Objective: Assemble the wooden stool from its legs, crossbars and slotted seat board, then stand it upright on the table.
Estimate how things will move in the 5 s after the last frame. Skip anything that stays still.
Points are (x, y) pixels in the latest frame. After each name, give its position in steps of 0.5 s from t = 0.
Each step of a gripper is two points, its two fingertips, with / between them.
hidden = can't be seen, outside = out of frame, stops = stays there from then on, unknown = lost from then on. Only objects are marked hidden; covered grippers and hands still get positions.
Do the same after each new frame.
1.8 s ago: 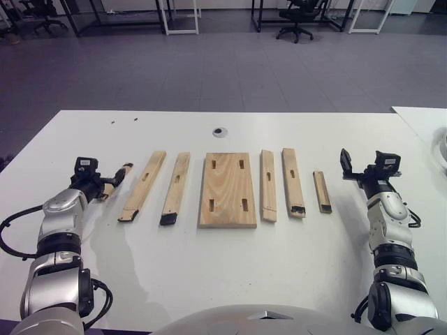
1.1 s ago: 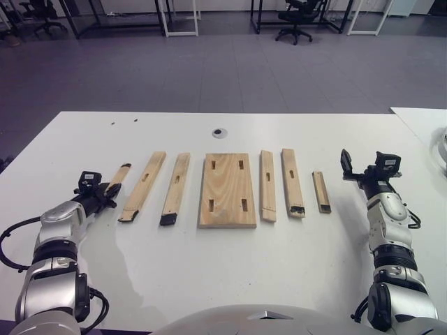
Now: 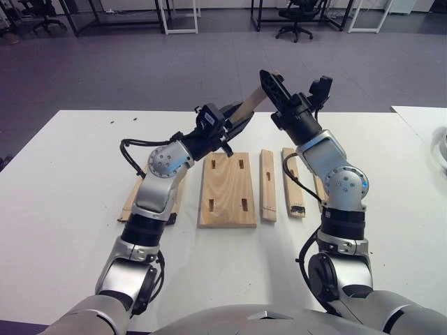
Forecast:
short wooden crossbar: (254, 100) (282, 126) (286, 156) (284, 162) (281, 161) (281, 161) (288, 159) (269, 133) (261, 139) (228, 151) (208, 162)
long wooden leg: (268, 185) (268, 185) (270, 185) (274, 185) (279, 185) (280, 185) (286, 183) (258, 154) (245, 154) (207, 164) (180, 172)
long wooden leg with black tip: (293, 183) (293, 183) (293, 183) (295, 183) (298, 183) (302, 182) stops
left gripper: (244, 103)/(254, 112) (233, 112)/(247, 126) (206, 117)/(222, 126) (198, 118)/(215, 126) (196, 119)/(213, 126) (200, 121)/(217, 128) (202, 122)/(221, 129) (229, 124)/(237, 119) (227, 121)/(234, 117) (186, 136)/(194, 131) (159, 145)/(168, 140)
right gripper: (261, 70)/(272, 74) (291, 103)/(301, 105) (294, 138)/(303, 140) (286, 149)/(298, 149) (276, 159)/(291, 156) (271, 184)/(288, 178) (279, 182)/(294, 177) (254, 158)/(267, 148) (242, 163)/(256, 150) (256, 187)/(270, 173) (260, 206)/(274, 191)

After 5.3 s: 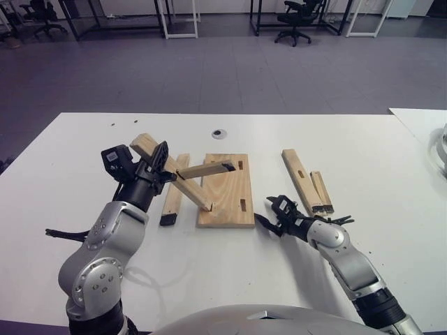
slotted wooden seat board: (226, 190) (221, 190) (219, 189) (217, 189) (220, 190) (234, 194) (243, 197) stops
short wooden crossbar: (206, 170) (221, 177) (199, 165) (195, 167) (208, 177) (233, 187) (250, 194) stops
long wooden leg: (175, 174) (184, 168) (168, 167) (164, 165) (175, 168) (198, 177) (210, 188) stops
long wooden leg with black tip: (175, 188) (177, 188) (177, 188) (176, 189) (175, 188) (174, 187) (173, 187) (173, 187) (187, 163) (224, 105) (243, 99)
left gripper: (155, 145)/(166, 141) (172, 142)/(189, 139) (150, 141)/(163, 137) (147, 138)/(161, 136) (163, 140)/(178, 139) (189, 118)/(213, 122) (196, 106)/(227, 117) (176, 155)/(199, 166) (177, 164)/(193, 176) (206, 114)/(222, 126) (221, 107)/(236, 123)
right gripper: (254, 214)/(267, 198) (255, 195)/(268, 181) (257, 191)/(272, 179) (259, 190)/(274, 179) (261, 188)/(276, 178) (278, 175)/(295, 166) (304, 158)/(324, 152) (305, 160)/(325, 155) (296, 135)/(314, 132) (272, 67)/(286, 70) (267, 59)/(280, 62)

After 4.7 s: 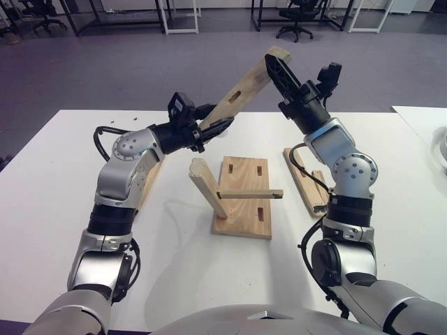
slotted wooden seat board: (243, 197) (243, 197) (243, 197) (258, 196) (272, 193) (269, 193) (266, 192) (261, 192) (257, 190) (248, 196) (240, 208)
short wooden crossbar: (250, 194) (250, 194) (250, 194) (273, 191) (291, 186) (287, 188) (283, 185) (277, 184) (269, 183) (248, 191) (225, 202)
long wooden leg: (210, 188) (210, 188) (210, 188) (234, 188) (253, 186) (253, 186) (250, 183) (242, 183) (235, 182) (215, 181) (191, 181)
long wooden leg with black tip: (240, 94) (246, 103) (302, 183) (320, 179) (330, 179) (326, 179) (319, 175) (312, 175) (305, 175) (285, 190) (260, 214)
left gripper: (217, 105)/(234, 118) (224, 108)/(237, 126) (179, 172)/(201, 195) (194, 179)/(217, 202) (213, 184)/(238, 207) (237, 170)/(265, 197) (244, 168)/(273, 192) (230, 154)/(259, 180) (232, 120)/(260, 145) (199, 123)/(222, 146) (167, 178)/(184, 204)
right gripper: (266, 54)/(279, 58) (268, 61)/(281, 65) (332, 154)/(344, 158) (339, 146)/(353, 151) (339, 147)/(358, 150) (312, 169)/(338, 170) (297, 168)/(329, 166) (298, 158)/(328, 158) (303, 118)/(324, 118) (277, 133)/(291, 128) (249, 184)/(261, 171)

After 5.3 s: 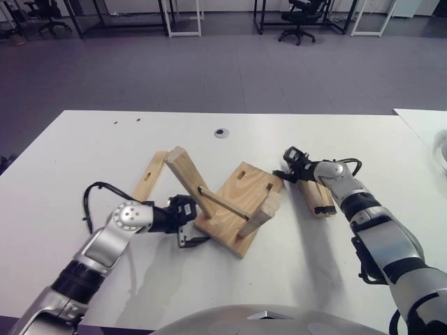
slotted wooden seat board: (240, 208) (235, 191) (238, 188) (241, 184) (249, 186) stops
short wooden crossbar: (225, 202) (206, 158) (207, 148) (239, 129) (243, 131) stops
long wooden leg: (191, 181) (205, 138) (212, 128) (265, 124) (270, 124) stops
long wooden leg with black tip: (259, 214) (200, 175) (193, 166) (213, 126) (218, 128) stops
short wooden crossbar: (322, 192) (322, 192) (325, 192) (325, 192) (326, 192) (324, 192) (321, 186) (314, 143) (278, 128) (256, 119) (192, 124)
left gripper: (197, 208)/(210, 238) (174, 160)/(189, 183) (179, 177)/(186, 211) (198, 161)/(215, 178) (197, 156)/(217, 172) (193, 160)/(214, 174) (200, 152)/(222, 165) (238, 111)/(265, 117) (252, 105)/(267, 105) (256, 103)/(263, 99) (188, 109)/(195, 105)
right gripper: (272, 172)/(284, 157) (280, 165)/(292, 149) (272, 159)/(284, 146) (265, 184)/(275, 169) (313, 154)/(332, 149) (318, 185)/(331, 184) (313, 184)/(326, 181) (309, 149)/(320, 142) (273, 136)/(285, 126) (251, 128)/(263, 118) (264, 142)/(282, 131)

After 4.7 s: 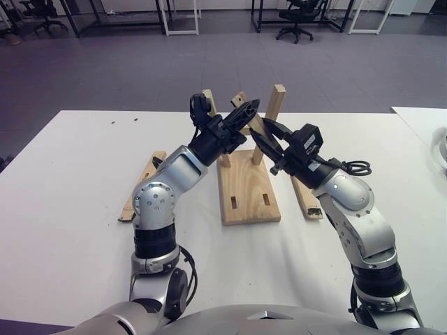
short wooden crossbar: (254, 119) (150, 127) (131, 155) (131, 159) (131, 163) (130, 163) (100, 111) (154, 87) (227, 90) (268, 141) (273, 168)
long wooden leg: (143, 186) (143, 186) (143, 186) (141, 187) (138, 188) (138, 188) (131, 129) (188, 106) (255, 109) (290, 153) (309, 165)
left gripper: (252, 104)/(259, 100) (145, 112)/(152, 109) (126, 140)/(132, 138) (128, 146)/(134, 145) (130, 152)/(136, 152) (131, 184)/(147, 191) (118, 140)/(136, 144) (166, 120)/(184, 129) (223, 123)/(239, 140) (224, 150)/(240, 171) (208, 149)/(228, 170)
right gripper: (249, 128)/(262, 118) (275, 151)/(295, 140) (281, 168)/(300, 160) (281, 169)/(299, 161) (280, 170)/(298, 162) (279, 170)/(298, 161) (285, 131)/(302, 128) (273, 85)/(288, 86) (270, 64)/(284, 67) (308, 116)/(320, 120) (313, 131)/(327, 134)

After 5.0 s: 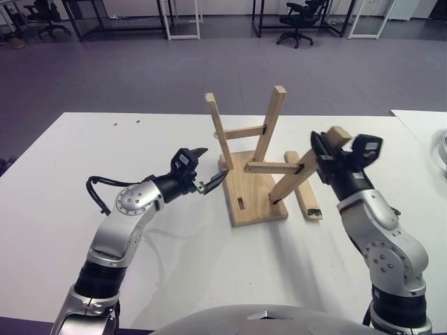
slotted wooden seat board: (253, 188) (254, 188) (258, 188) (258, 188) (256, 188) (256, 188) (256, 188) (257, 188) (251, 189) (236, 190) (230, 191)
short wooden crossbar: (273, 168) (261, 177) (270, 177) (270, 177) (269, 177) (268, 177) (268, 177) (269, 177) (257, 179) (233, 180) (226, 180)
long wooden leg: (309, 165) (296, 169) (306, 166) (306, 166) (305, 165) (305, 165) (305, 165) (306, 165) (295, 169) (270, 177) (262, 181)
long wooden leg with black tip: (302, 184) (302, 184) (302, 184) (303, 184) (336, 131) (309, 62) (270, 34) (218, 86) (180, 160) (183, 172) (188, 171)
left gripper: (208, 149)/(228, 170) (204, 146)/(225, 166) (198, 142)/(221, 161) (198, 138)/(221, 157) (216, 81)/(243, 90) (225, 18)/(247, 19) (217, 0)/(236, 0) (186, 57)/(200, 55) (163, 136)/(171, 131) (166, 148)/(177, 144) (179, 153)/(194, 151)
right gripper: (313, 131)/(327, 134) (293, 139)/(310, 140) (359, 67)/(388, 70) (316, 160)/(338, 158) (331, 153)/(353, 149) (314, 97)/(339, 79) (285, 77)/(312, 47) (302, 101)/(328, 84) (297, 163)/(314, 155) (267, 185)/(281, 172) (261, 128)/(283, 116)

